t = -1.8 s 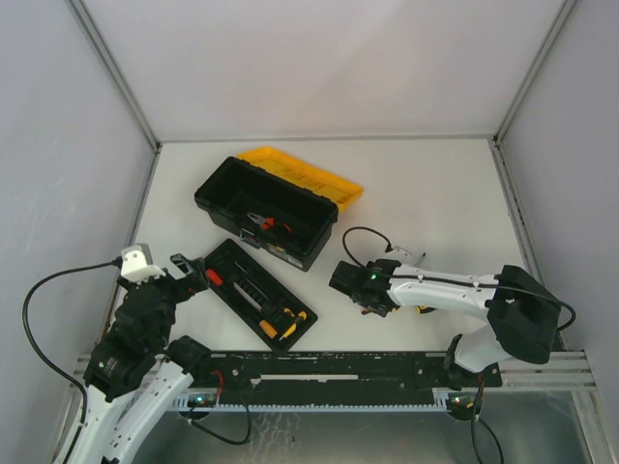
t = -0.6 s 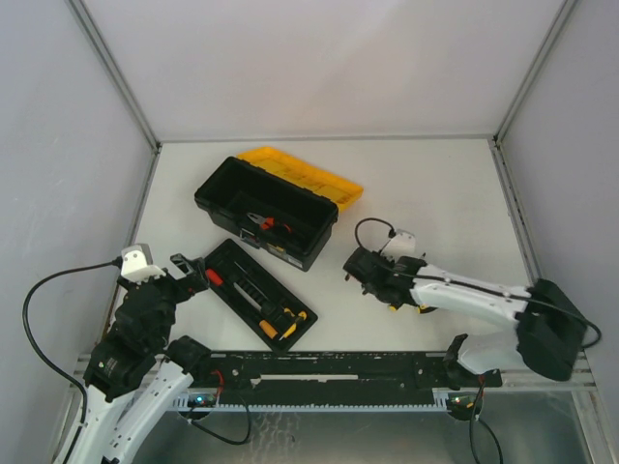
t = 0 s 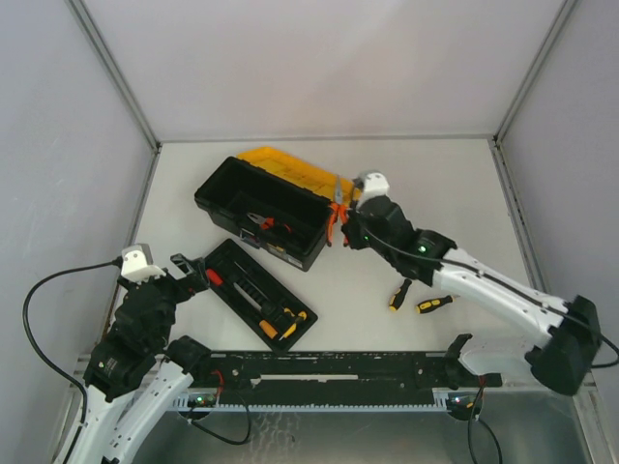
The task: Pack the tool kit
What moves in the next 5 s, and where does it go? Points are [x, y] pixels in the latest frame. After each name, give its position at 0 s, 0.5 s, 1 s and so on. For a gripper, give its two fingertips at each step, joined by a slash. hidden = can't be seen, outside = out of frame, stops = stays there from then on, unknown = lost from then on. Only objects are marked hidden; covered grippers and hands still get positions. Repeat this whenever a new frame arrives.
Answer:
orange-handled long-nose pliers: [338, 214] [282, 206] [276, 222] [280, 226] stops
black and yellow screwdriver: [406, 284] [406, 284] [406, 284] [406, 284] [406, 284] [403, 283] [390, 277] [357, 244] [312, 201] [292, 220] hidden
robot's right gripper: [346, 228]/[346, 228] [296, 210]/[297, 209] [291, 224]/[291, 224] [289, 227]/[300, 214] [364, 216]/[395, 216] [389, 282]/[409, 289] [386, 289]/[390, 290] [360, 251]/[367, 252] [303, 225]/[308, 220] [286, 220]/[291, 216] [287, 227]/[297, 216]

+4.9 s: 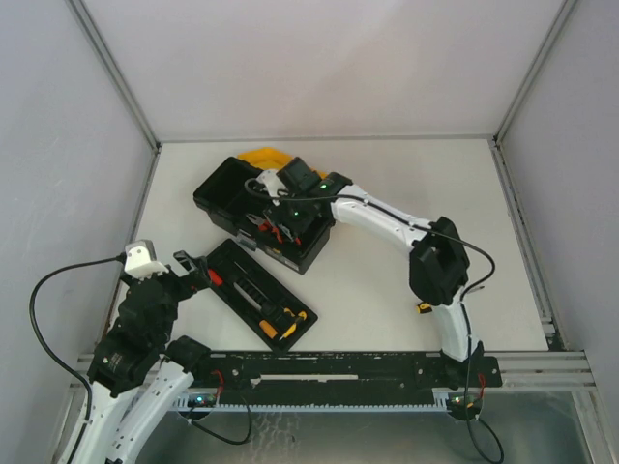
black and yellow screwdriver: [447, 301] [447, 301] [445, 298] [438, 288] [418, 274] [369, 252] [319, 229] [283, 216] [292, 228] hidden hidden
robot's left gripper: [169, 270]/[203, 258] [169, 270]/[203, 257] [170, 270]/[204, 258] [170, 270]/[204, 258] [170, 270]/[204, 258] [170, 270]/[204, 258] [170, 270]/[204, 258] [169, 270]/[203, 258] [169, 270]/[203, 258] [163, 272]/[197, 258] [148, 278]/[180, 260]
robot's right gripper: [284, 235]/[292, 226] [359, 224]/[383, 223] [423, 288]/[444, 304] [429, 303]/[432, 306] [396, 257]/[402, 259] [318, 228]/[324, 224] [302, 222]/[307, 217] [286, 223]/[290, 218] [288, 222]/[297, 212] [262, 249]/[273, 234] [239, 292]/[249, 280]

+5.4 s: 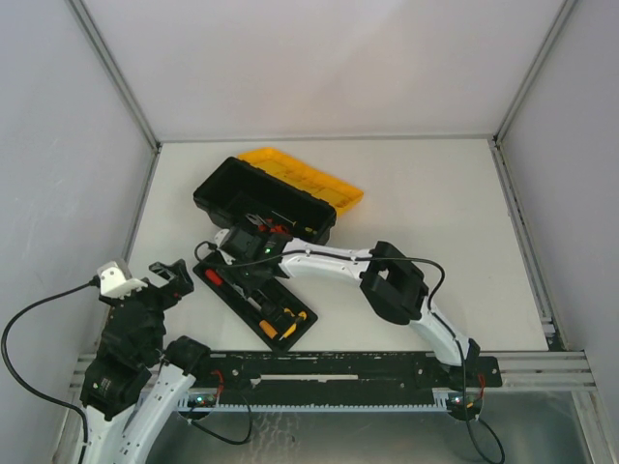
black toolbox with yellow lid: [276, 208] [276, 208] [276, 208] [276, 208] [276, 208] [276, 208] [276, 208] [276, 208] [277, 208] [293, 213] [321, 221]
black tool tray: [259, 295] [259, 295] [258, 295] [255, 278] [263, 231] [273, 205] [293, 187] [322, 183] [342, 200] [359, 210] [378, 216]
orange-handled long-nose pliers: [280, 230] [280, 230] [280, 230] hidden hidden hidden [280, 230] [280, 230] [282, 231] [301, 236] [332, 242]
black and yellow screwdriver: [297, 224] [297, 224] [297, 224] [297, 224] hidden hidden [297, 224] [297, 224] [299, 225] [315, 228] [340, 234]
robot's left gripper: [148, 279]/[180, 261] [148, 279]/[180, 261] [147, 279]/[180, 261] [138, 284]/[168, 263] [142, 283]/[172, 263] [164, 266]/[196, 249] [159, 218]/[188, 196] [186, 189]/[216, 178] [200, 186]/[223, 183] [229, 194]/[238, 195] [268, 213]/[274, 216]
robot's right gripper: [241, 294]/[250, 283] [244, 293]/[248, 288] [247, 295]/[252, 290] [238, 276]/[243, 271] [251, 212]/[256, 207] [259, 206]/[264, 202] [278, 186]/[283, 182] [305, 176]/[311, 171] [321, 192]/[327, 187] [345, 207]/[351, 203] [367, 213]/[373, 209]

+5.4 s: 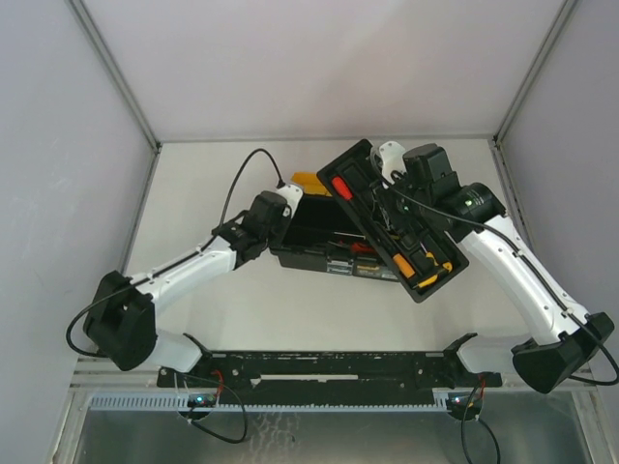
black toolbox with yellow lid: [341, 227] [343, 239] [344, 245] stops
black tool tray: [392, 220] [381, 224] [362, 227] [353, 235] [347, 243] [344, 249] stops
orange-handled long-nose pliers: [356, 247] [359, 263] [358, 271] hidden hidden hidden hidden hidden hidden hidden hidden
black and yellow screwdriver: [360, 238] [361, 251] [361, 258] hidden hidden hidden hidden hidden hidden hidden hidden
robot's left gripper: [275, 228]/[281, 231] [262, 238]/[282, 248] [207, 241]/[238, 239] [199, 248]/[234, 245] [199, 250]/[234, 246] [201, 251]/[236, 248] [202, 251]/[237, 248] [203, 251]/[239, 249] [205, 251]/[240, 249] [207, 251]/[242, 248] [215, 251]/[250, 249]
robot's right gripper: [375, 214]/[381, 210] [373, 225]/[378, 220] [346, 229]/[349, 224] [331, 244]/[333, 239] [328, 256]/[329, 251] [328, 257]/[330, 252] [330, 258]/[332, 253] [331, 256]/[332, 251] [331, 256]/[333, 252] [333, 242]/[338, 231] [397, 181]/[418, 182]

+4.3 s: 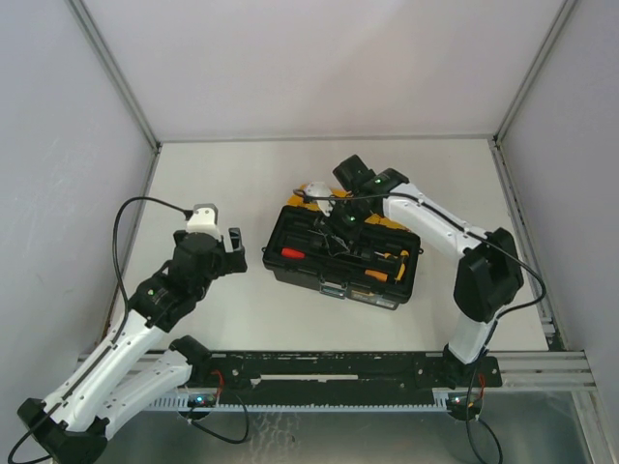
black toolbox with yellow lid: [344, 246] [344, 246] [344, 246] [344, 245] [346, 240] [344, 230] [335, 241] [326, 252] [320, 263] [318, 274] [314, 284]
black tool tray: [344, 250] [344, 250] [344, 250] [344, 250] [346, 248] [342, 250] [334, 257] [326, 264] [319, 273] [315, 285] hidden
robot's left gripper: [207, 251]/[242, 249] [210, 251]/[244, 249] [233, 247]/[265, 243] [251, 247]/[281, 246] [267, 251]/[290, 254] [270, 251]/[286, 254] [266, 252]/[280, 255] [244, 262]/[268, 263] [218, 271]/[242, 264] [195, 272]/[219, 262] [201, 281]/[224, 271]
robot's right gripper: [332, 252]/[336, 242] [351, 213]/[366, 201] [410, 197]/[423, 215] [415, 199]/[421, 222] [413, 193]/[412, 212] [419, 174]/[418, 184] [402, 183]/[405, 179] [388, 219]/[397, 209] [381, 254]/[393, 239] [385, 285]/[397, 266] [384, 305]/[397, 289]

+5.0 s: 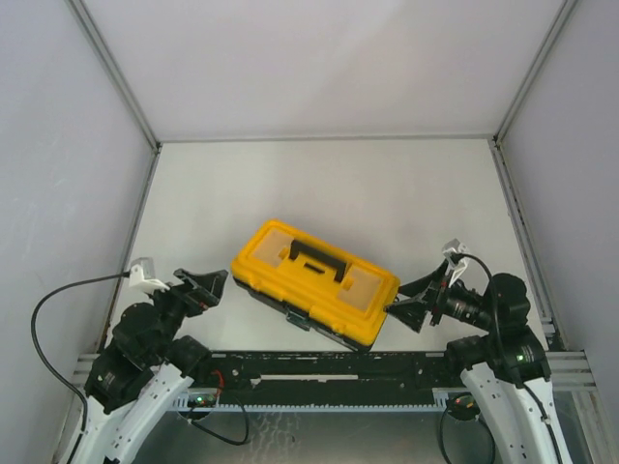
black toolbox with yellow lid: [314, 284] [316, 285] [328, 277] [339, 267] [339, 267] [339, 267] [342, 265] [348, 262] [349, 261] [349, 261] [343, 253]
robot's left gripper: [201, 281]/[225, 271] [238, 294]/[259, 284] [274, 279]/[289, 271] [280, 252]/[301, 248] [272, 278]/[286, 271] [284, 271]/[293, 262] [296, 272]/[303, 264] [313, 264]/[318, 257] [300, 275]/[305, 269] [240, 210]/[265, 205] [280, 205]/[303, 207]
robot's right gripper: [384, 305]/[396, 289] [373, 269]/[393, 264] [359, 265]/[379, 262] [371, 271]/[392, 269] [364, 267]/[386, 264] [360, 265]/[382, 261] [358, 259]/[380, 253] [363, 258]/[385, 252] [378, 249]/[408, 247] [408, 286]/[429, 303] [385, 274]/[404, 291]

